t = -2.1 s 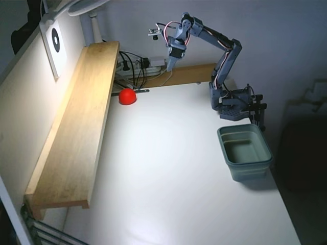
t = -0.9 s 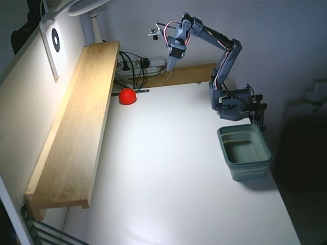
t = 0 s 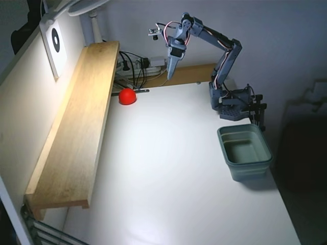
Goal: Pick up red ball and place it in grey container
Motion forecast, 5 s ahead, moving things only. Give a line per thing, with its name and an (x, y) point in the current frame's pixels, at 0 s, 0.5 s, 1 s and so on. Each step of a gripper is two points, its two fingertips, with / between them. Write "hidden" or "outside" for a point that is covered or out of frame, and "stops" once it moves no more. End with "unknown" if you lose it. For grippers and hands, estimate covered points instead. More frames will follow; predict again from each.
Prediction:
grey robot gripper: (168, 70)/(169, 80) (167, 68)/(167, 77) (167, 63)/(166, 72) (167, 61)/(166, 70) (170, 68)/(168, 77) (172, 75)/(170, 85) (174, 85)/(173, 95) (175, 93)/(173, 104) (172, 94)/(169, 105) (168, 94)/(165, 105) (166, 96)/(162, 107)

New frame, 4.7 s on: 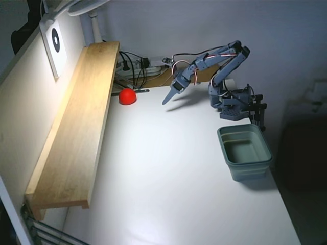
grey robot gripper: (167, 94)/(163, 105) (166, 97)/(162, 108) (166, 97)/(162, 108) (165, 99)/(162, 109) (167, 104)/(163, 115) (158, 103)/(153, 114) (150, 102)/(145, 114) (147, 101)/(143, 112) (145, 100)/(140, 111) (141, 98)/(137, 109) (135, 97)/(130, 108)

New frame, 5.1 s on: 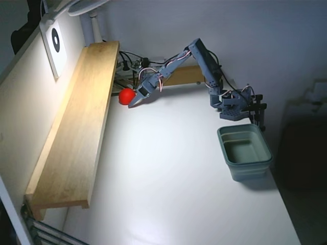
red ball: (127, 96) (126, 96) (126, 96) (132, 96) (137, 96) (144, 95) (152, 94) (159, 92) (156, 96) (155, 105) (158, 113)
grey robot gripper: (133, 96)/(128, 107) (124, 96)/(120, 107) (124, 96)/(121, 105) (129, 96)/(126, 105) (134, 96)/(131, 106) (142, 95)/(139, 104) (149, 94)/(147, 103) (157, 93)/(155, 102) (154, 97)/(153, 106) (152, 106)/(154, 116) (154, 115)/(160, 124)

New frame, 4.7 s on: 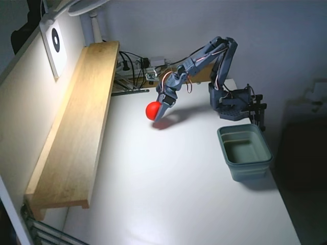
red ball: (155, 111) (161, 115) (167, 118) (164, 107) (171, 106) (199, 112) (220, 122) (230, 133) (239, 143) (241, 143) (242, 142)
grey robot gripper: (151, 112)/(155, 121) (156, 117)/(163, 126) (161, 121)/(172, 130) (158, 111)/(169, 119) (165, 110)/(178, 118) (190, 119)/(209, 123) (209, 123)/(232, 124) (217, 124)/(244, 124) (223, 124)/(253, 123) (219, 122)/(249, 122) (202, 117)/(227, 117)

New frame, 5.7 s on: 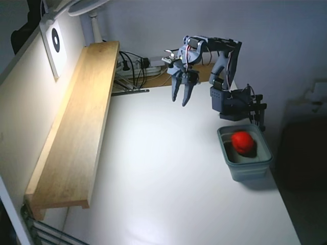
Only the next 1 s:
grey robot gripper: (174, 101)/(183, 106) (165, 87)/(168, 90) (166, 76)/(167, 77)

